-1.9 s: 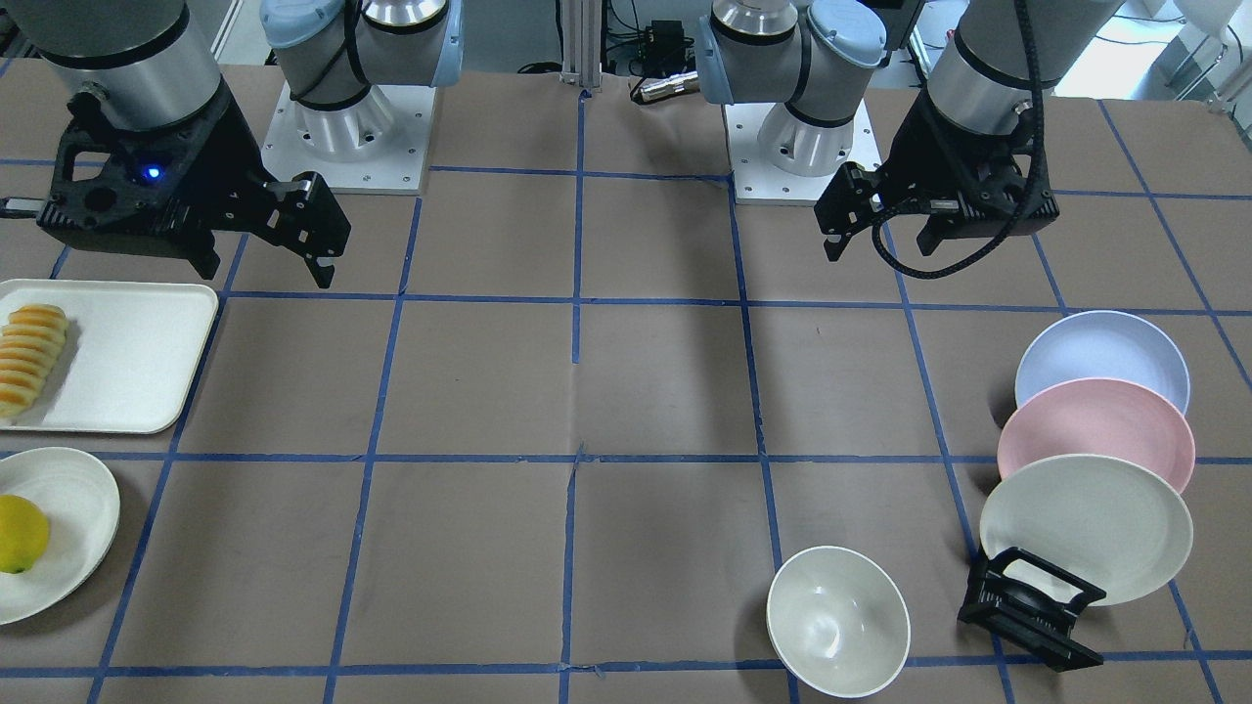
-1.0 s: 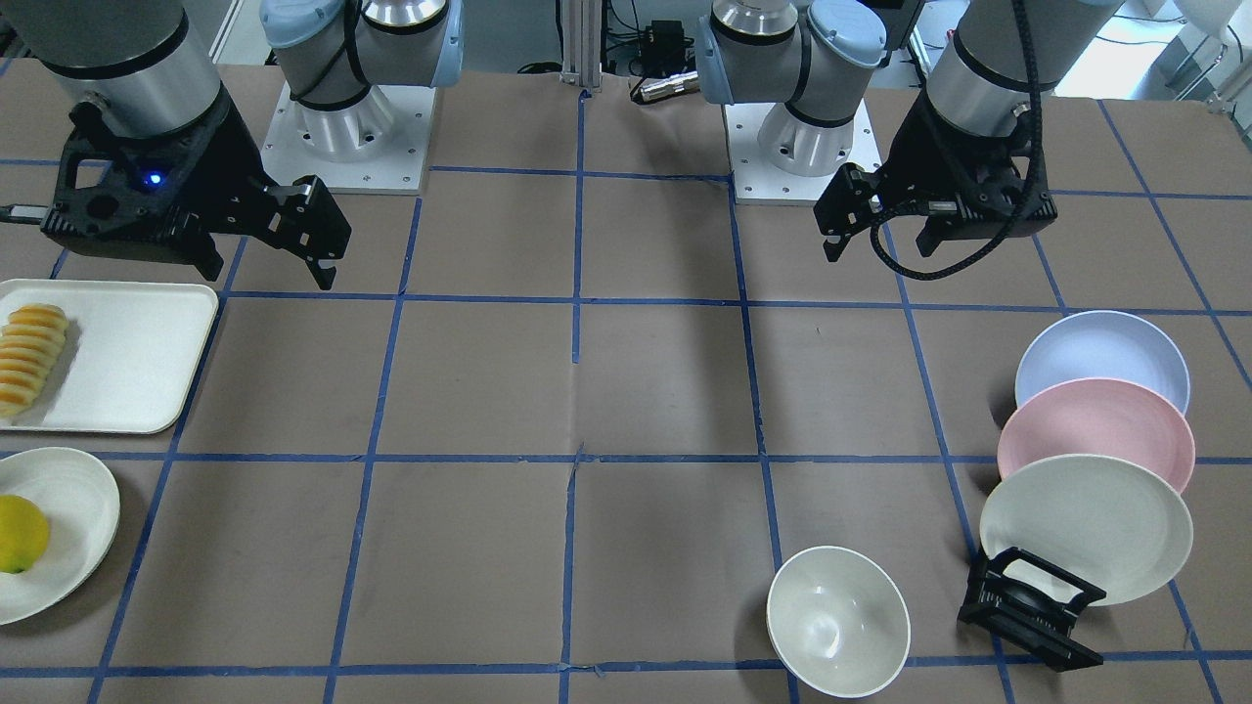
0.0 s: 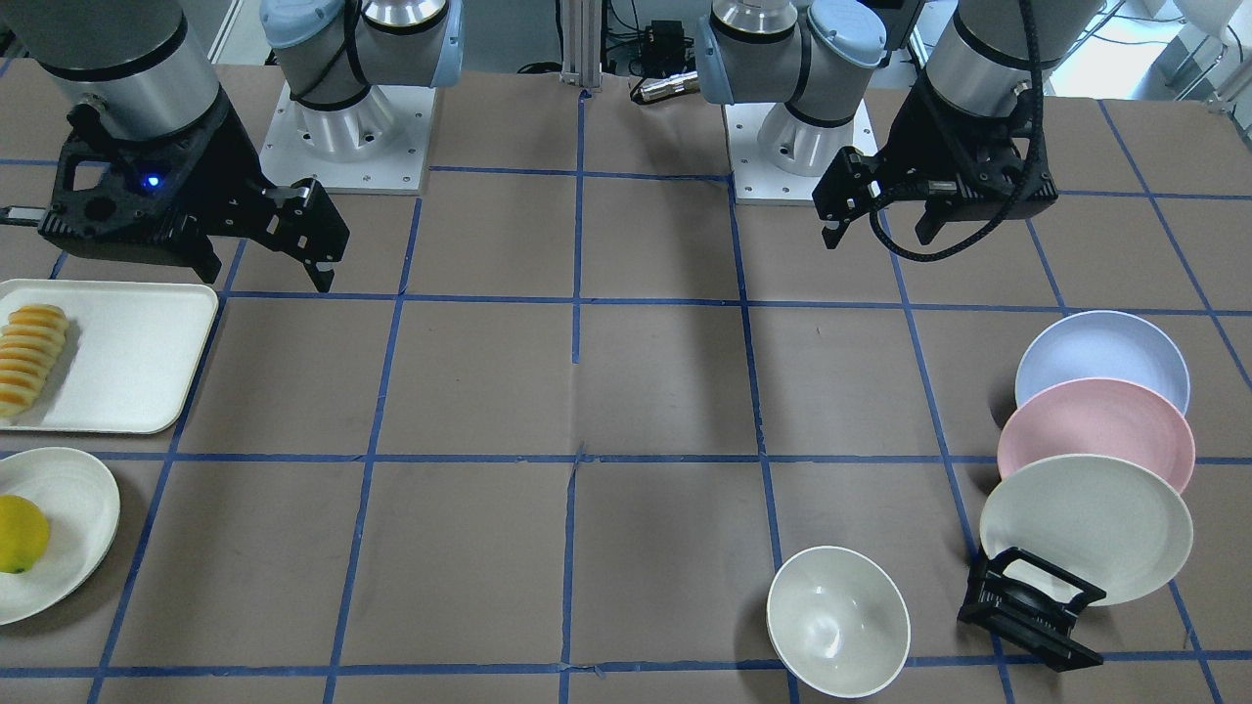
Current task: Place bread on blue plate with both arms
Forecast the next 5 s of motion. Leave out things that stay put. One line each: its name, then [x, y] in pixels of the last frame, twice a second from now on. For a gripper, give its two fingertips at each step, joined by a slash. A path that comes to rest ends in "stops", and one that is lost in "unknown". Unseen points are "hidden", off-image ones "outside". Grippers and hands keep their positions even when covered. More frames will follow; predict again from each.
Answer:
robot's left gripper: [916, 240]/[831, 244] [918, 243]/[833, 247] [1003, 265]/[924, 278] [1187, 262]/[1138, 299] outside/[1231, 303] [1239, 327]/[1210, 358] [1208, 353]/[1183, 383] [1170, 365]/[1148, 393] [1163, 367]/[1141, 395] [1164, 370]/[1143, 395] [1153, 378]/[1151, 380]
robot's right gripper: [323, 282]/[219, 273] [322, 282]/[219, 274] [322, 283]/[218, 274] [321, 284]/[218, 275] [320, 284]/[218, 275] [312, 286]/[209, 277] [195, 300]/[96, 292] [82, 298]/outside [2, 322]/outside [28, 348]/outside [49, 354]/outside

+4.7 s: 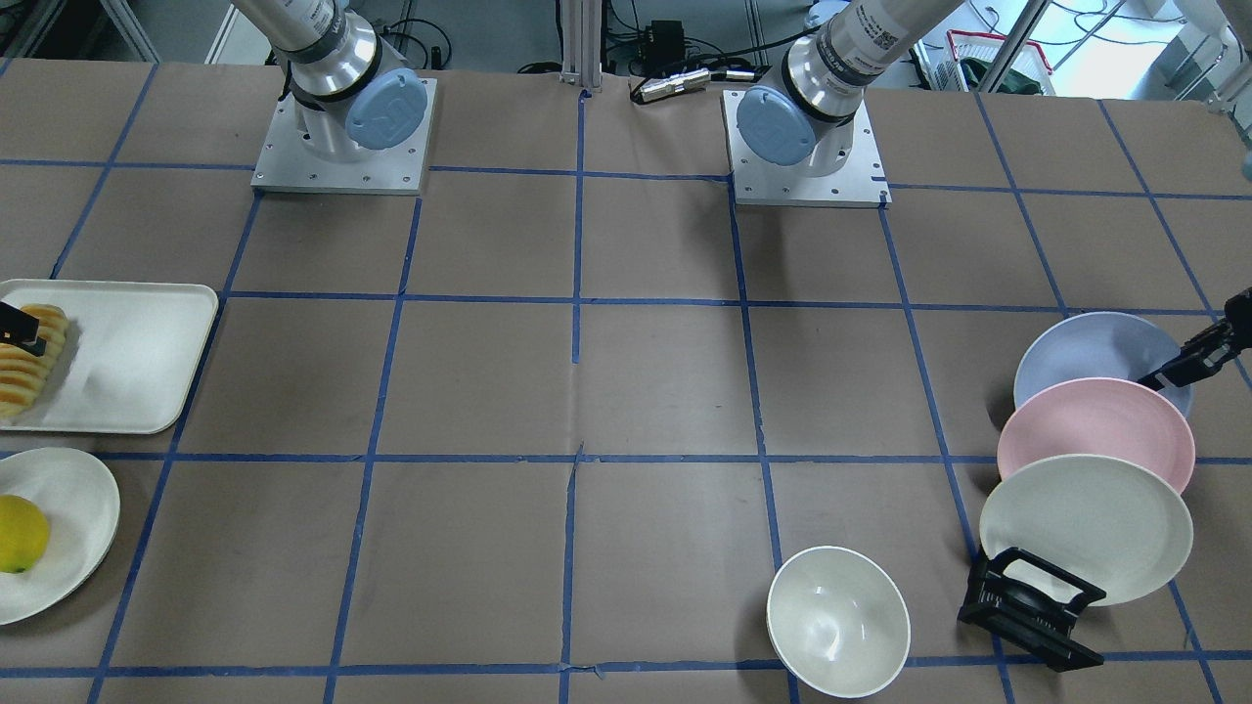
blue plate: [1101, 372] [1122, 360] [1141, 346] [1150, 295] [1091, 327] [1029, 362] [924, 397] [770, 433] [644, 457] [589, 449] [549, 448]
striped yellow bread roll: [25, 358] [23, 359] [21, 360] [14, 358] [9, 349] [4, 341] [18, 341] [52, 350] [92, 358] [147, 364] [200, 367]
robot's left gripper: [1154, 376]/[1142, 390] [1164, 375]/[1162, 377] [1196, 346]/[1195, 347] [1206, 290]/[1205, 291] [1202, 255]/[1201, 255] [1143, 312]/[1142, 312] [970, 413]/[968, 414] [797, 461]/[795, 461] [673, 455]/[671, 455] [620, 448]/[618, 448] [607, 463]/[603, 463]
robot's right gripper: [39, 348]/outside [51, 359]/outside [50, 364]/outside [34, 361]/[5, 363] [14, 363]/[4, 364] outside [2, 342]/outside [54, 355]/[42, 355] [98, 369]/[87, 369] [135, 369]/[124, 370] [216, 373]/[206, 373]

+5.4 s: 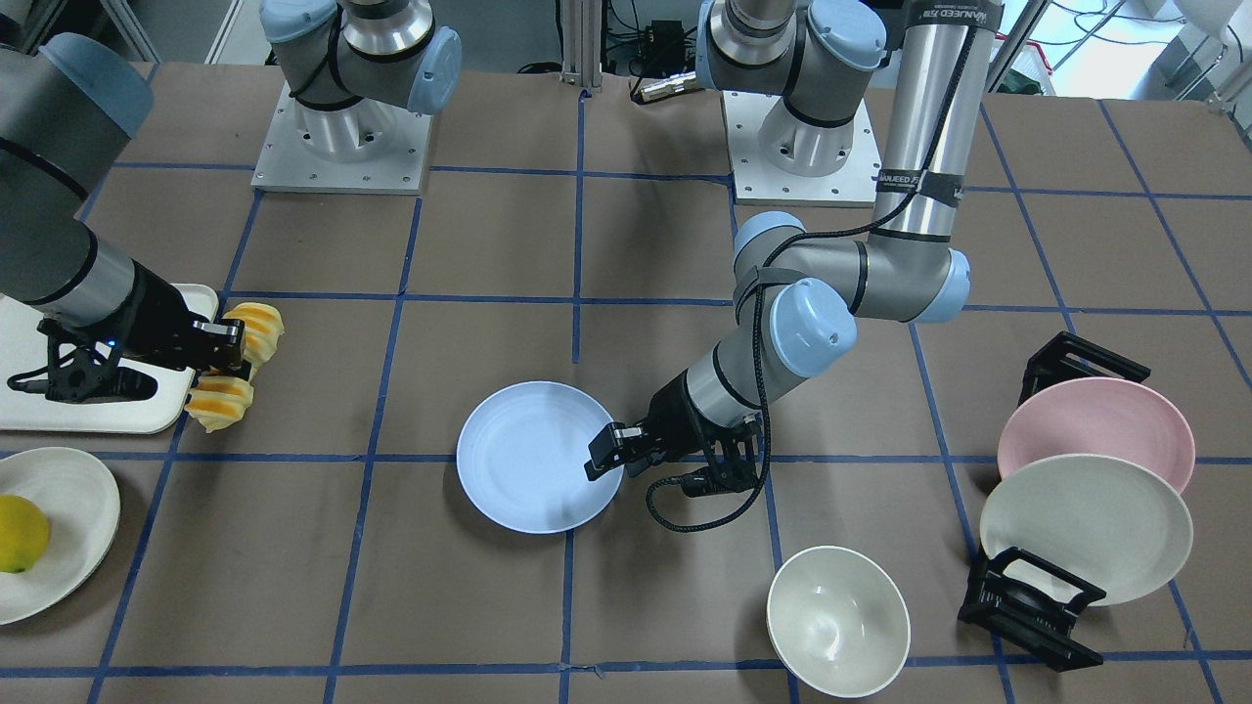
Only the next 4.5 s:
striped yellow bread roll: [235, 366] [375, 385] [507, 404] [517, 425] [526, 445] stops
robot's left gripper: [633, 476]/[593, 479] [735, 498]/[676, 513] [867, 445]/[799, 470] [936, 351]/[855, 377] [927, 284]/[843, 303] [914, 253]/[828, 261] [918, 232]/[832, 239] stops
robot's right gripper: [269, 371]/[260, 372] [381, 377]/[371, 378] [513, 408]/[504, 409] [536, 440]/[527, 440] [550, 447]/[515, 447] [547, 456]/[475, 454] [408, 394]/[319, 390] [339, 278]/[239, 274] [348, 272]/[250, 269] [353, 275]/[255, 272]

